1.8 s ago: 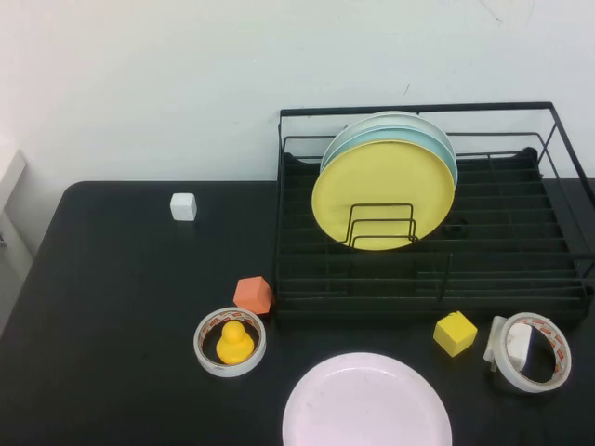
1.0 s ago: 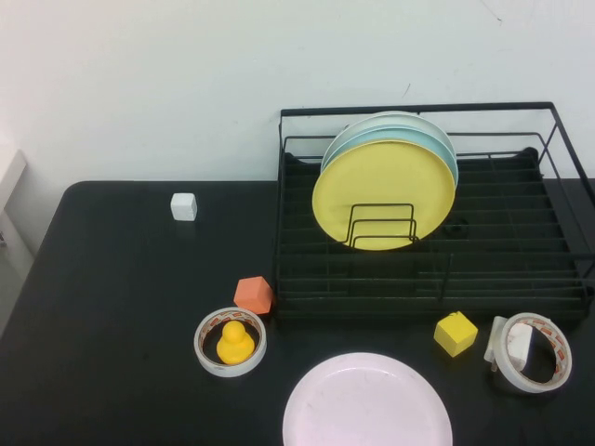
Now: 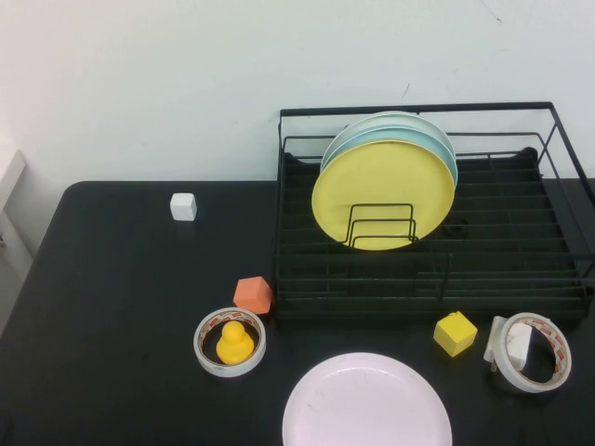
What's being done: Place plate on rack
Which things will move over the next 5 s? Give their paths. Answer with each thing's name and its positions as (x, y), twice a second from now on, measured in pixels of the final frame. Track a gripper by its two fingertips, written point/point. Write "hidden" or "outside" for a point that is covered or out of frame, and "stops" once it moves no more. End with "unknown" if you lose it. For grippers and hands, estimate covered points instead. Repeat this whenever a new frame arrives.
pale pink plate: (367, 426) (367, 426) (367, 426) (367, 426) (367, 426) (364, 423) (369, 404) (380, 366) (390, 316) (396, 300) (394, 303)
robot's left gripper: outside (3, 415)/(3, 415) (67, 353)/(67, 353) (218, 383)/(248, 392) (260, 391)/(300, 389) (275, 397)/(297, 394) (287, 387)/(287, 387) (291, 342)/(292, 342) (279, 257)/(280, 257) (273, 257)/(273, 257) (269, 252)/(277, 252)
robot's right gripper: outside outside outside outside outside outside outside outside (584, 341)/outside (479, 269)/(498, 263) (448, 289)/(450, 287)

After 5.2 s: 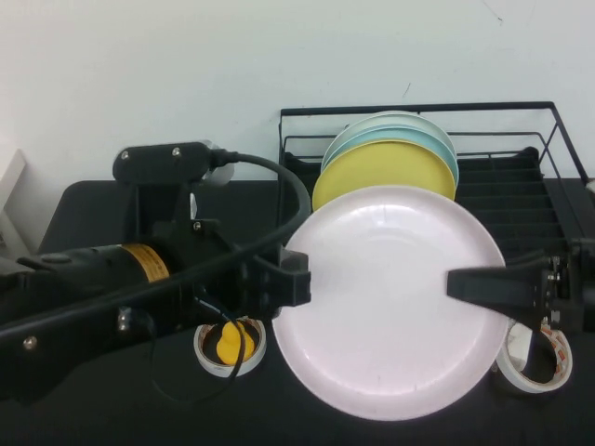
pale pink plate: (390, 303) (402, 167) (404, 86) (393, 148) (388, 185) (387, 204) (387, 212) stops
robot's left gripper: (256, 249)/(288, 247) (122, 278)/(132, 278) (68, 383)/(68, 383) (59, 405)/(59, 404) (54, 404)/(54, 404) outside outside outside stops
robot's right gripper: (447, 283)/(449, 280) (453, 149)/(457, 142) (449, 52)/(452, 40) (422, 127)/(423, 119) (416, 148)/(419, 132) (440, 101)/(445, 78) outside (580, 69)/(581, 67) outside outside outside

